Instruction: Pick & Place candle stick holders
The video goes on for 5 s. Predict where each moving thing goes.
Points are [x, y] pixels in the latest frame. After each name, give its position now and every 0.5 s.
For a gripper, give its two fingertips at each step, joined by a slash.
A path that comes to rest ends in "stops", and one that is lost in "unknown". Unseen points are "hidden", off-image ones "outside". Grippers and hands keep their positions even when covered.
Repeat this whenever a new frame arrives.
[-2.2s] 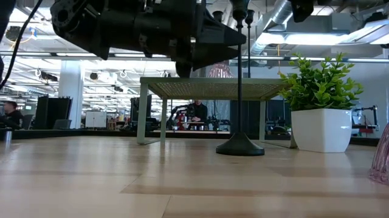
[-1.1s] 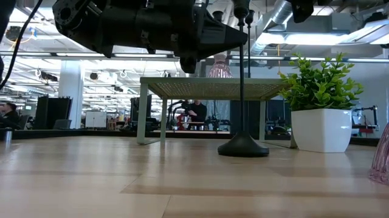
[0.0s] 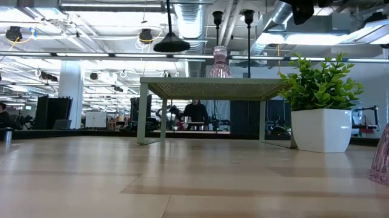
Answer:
black metal candlestick holder: [168, 1] [181, 25] [186, 39] [186, 46] [187, 54] stops
robot's left gripper: outside [180, 2]/[180, 2] [185, 38]/[185, 38] [185, 38]/[185, 38] [188, 42]/[188, 42] [187, 45]/[189, 43] [185, 43]/[189, 40] [184, 44]/[189, 39] [164, 33]/[167, 28] [128, 28]/[127, 26] [44, 40]/[44, 39]
robot's right gripper: outside outside [271, 3]/[271, 3] [271, 3]/[271, 3] [271, 3]/[271, 3] [271, 3]/[271, 3] [272, 6]/[272, 6] [272, 7]/[272, 7] [273, 9]/[273, 9] [273, 9]/[273, 9] [270, 16]/[270, 16]

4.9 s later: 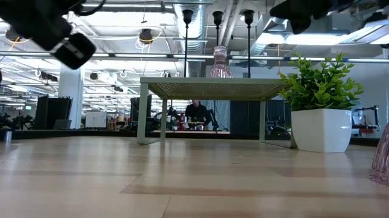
robot's left gripper: [59, 42]/[59, 41] outside outside outside outside outside outside outside outside outside [37, 98]/[37, 98]
robot's right gripper: [271, 13]/[271, 13] [261, 17]/[261, 17] [261, 17]/[261, 17] [259, 20]/[259, 20] [258, 23]/[258, 23] [254, 12]/[254, 12] [255, 14]/[255, 14] [255, 15]/[255, 15] [255, 15]/[255, 15] [256, 17]/[256, 17] [257, 23]/[257, 23]

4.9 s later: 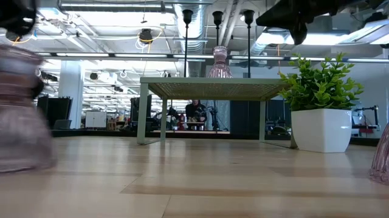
pink glass candlestick holder: [12, 110] [121, 117] [151, 120] [163, 121] [163, 121] [163, 121] [163, 121] [166, 121] stops
robot's left gripper: outside [113, 111]/[113, 111] [153, 108]/[153, 108] [137, 98]/[137, 98] [135, 119]/[135, 119] [140, 119]/[140, 119] [148, 117]/[144, 115] [160, 103]/[155, 96] [160, 103]/[155, 96] [160, 102]/[155, 96] [162, 106]/[159, 98]
robot's right gripper: [257, 22]/[257, 22] [257, 23]/[257, 23] [257, 24]/[257, 24] [264, 41]/[264, 41] [270, 36]/[270, 36] [273, 29]/[273, 29] [268, 36]/[268, 36] [267, 40]/[267, 40] stops

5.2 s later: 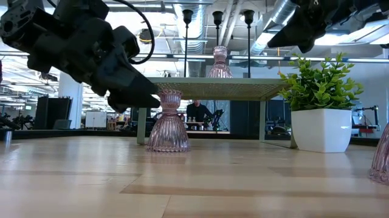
pink glass candlestick holder: [169, 121] [170, 121] [171, 121] [162, 120] [150, 118] [156, 76] [167, 24] [185, 36] [190, 53] [193, 60] [193, 64]
green perforated metal shelf: [216, 111] [219, 111] [223, 111] stops
robot's left gripper: [160, 107]/[157, 97] [165, 127]/[162, 122] [177, 121]/[175, 119] [178, 119]/[177, 116] [157, 128]/[156, 126] [144, 43]/[141, 36] [170, 21]/[170, 15] [187, 35]/[190, 30] [190, 52]/[193, 49] [192, 60]/[196, 57] [193, 64]/[197, 60]
robot's right gripper: [268, 45]/[268, 45] [268, 46]/[268, 46] [269, 48]/[269, 48] [269, 48]/[269, 48] [271, 51]/[271, 51] stops

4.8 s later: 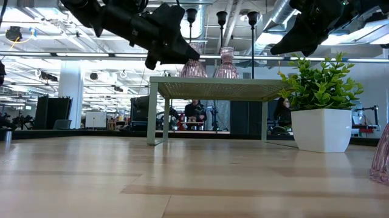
black metal candlestick holder: [190, 52] [191, 52] [191, 52] [191, 52] [191, 52] [191, 52] [191, 52] [191, 52] [189, 52] [184, 52] [179, 52]
pink glass candlestick holder: [194, 64] [193, 64] [191, 62] [190, 60] [191, 62] [191, 63] [191, 63] [191, 63] [189, 63] [184, 63] [178, 63]
green perforated metal shelf: [224, 111] [224, 111] [224, 111] [224, 111] [224, 111] [224, 111] [224, 111] [224, 111] [222, 111] [216, 111] [210, 111]
pink glass candlestick holder: [227, 66] [227, 66] [227, 66] [227, 66] [227, 66] [227, 66] [227, 66] [227, 66] [225, 66] [219, 66] [214, 65]
black metal candlestick holder: [222, 53] [222, 53] [222, 53] [222, 53] [222, 53] [222, 53] [222, 53] [222, 53] [220, 53] [215, 53] [211, 53]
black metal candlestick holder: [253, 54] [253, 54] [253, 54] [253, 54] [253, 54] [253, 54] [253, 54] [253, 54] [251, 54] [246, 53] [242, 53]
robot's left gripper: [193, 65]/[197, 62] [192, 63]/[197, 59] [189, 54]/[194, 49] [191, 57]/[195, 53] [191, 58]/[196, 53] [191, 58]/[196, 53] [189, 54]/[196, 47] [175, 30]/[179, 22] [163, 36]/[165, 32] [157, 46]/[157, 46] [154, 51]/[154, 51]
robot's right gripper: [272, 52]/[272, 52] [272, 52]/[272, 52] [272, 52]/[272, 52] [272, 52]/[272, 52] [272, 52]/[272, 52] [272, 52]/[272, 52] [272, 52]/[272, 52] [274, 55]/[274, 55] [286, 71]/[286, 71] [295, 92]/[295, 92] [275, 105]/[275, 105]

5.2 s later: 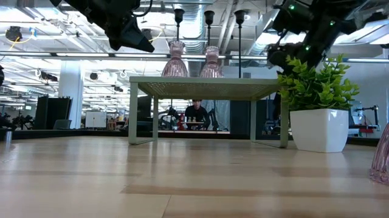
robot's left gripper: [153, 53]/[153, 53] [152, 49]/[152, 49] [161, 19]/[161, 19] [190, 40]/[190, 40] [190, 52]/[190, 52] [189, 54]/[189, 54] [187, 56]/[187, 56] [194, 41]/[194, 41] outside outside outside
robot's right gripper: [274, 104]/[274, 104] [274, 71]/[274, 71] [264, 32]/[264, 32] [261, 31]/[261, 31] [262, 30]/[262, 30] [262, 31]/[262, 31] [262, 31]/[262, 31] [263, 31]/[263, 31] [269, 24]/[269, 24] outside outside

